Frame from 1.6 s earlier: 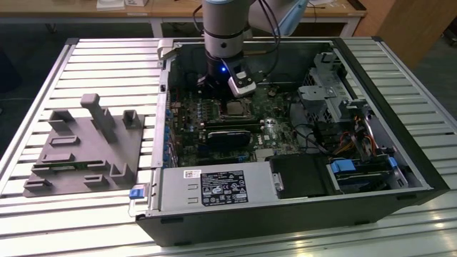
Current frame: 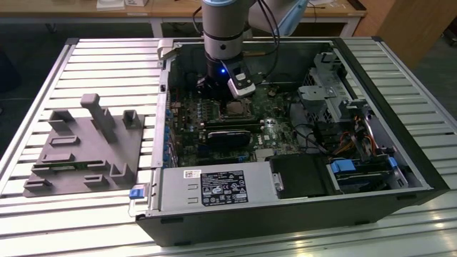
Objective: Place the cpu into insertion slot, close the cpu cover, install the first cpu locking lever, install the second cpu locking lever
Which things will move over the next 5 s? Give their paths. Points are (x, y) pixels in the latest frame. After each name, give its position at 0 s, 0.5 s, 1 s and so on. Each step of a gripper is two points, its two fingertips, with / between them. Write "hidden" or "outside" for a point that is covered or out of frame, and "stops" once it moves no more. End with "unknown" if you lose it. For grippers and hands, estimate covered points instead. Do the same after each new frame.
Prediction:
gripper: (224, 113)/(224, 113) (224, 113)/(224, 113) (224, 112)/(224, 112) (224, 112)/(224, 112) (225, 112)/(225, 112) (226, 112)/(226, 112) (226, 110)/(226, 110) (226, 108)/(226, 108) (226, 105)/(226, 105) (227, 105)/(226, 105) (230, 105)/(230, 105)

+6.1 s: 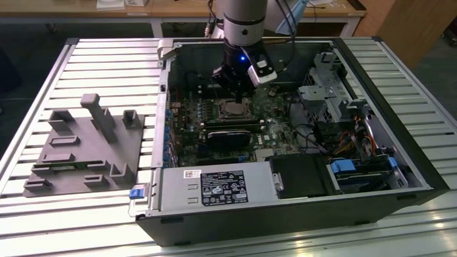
gripper: (239, 104)/(238, 104) (239, 104)/(239, 104) (238, 104)/(238, 104) (236, 105)/(236, 105) (232, 105)/(232, 105) (228, 105)/(227, 105) (227, 105)/(227, 105) (227, 103)/(227, 103) (227, 100)/(227, 100) (227, 100)/(226, 100) (220, 100)/(219, 100)

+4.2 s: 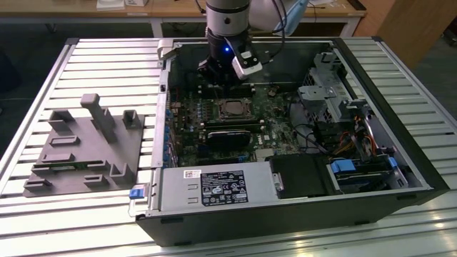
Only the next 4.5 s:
gripper: (227, 100)/(227, 100) (225, 100)/(225, 100) (218, 100)/(217, 100) (213, 100)/(213, 100) (210, 99)/(210, 99) (207, 95)/(207, 95) (206, 90)/(206, 90) (206, 88)/(206, 88) (208, 88)/(207, 88) (210, 88)/(210, 88)

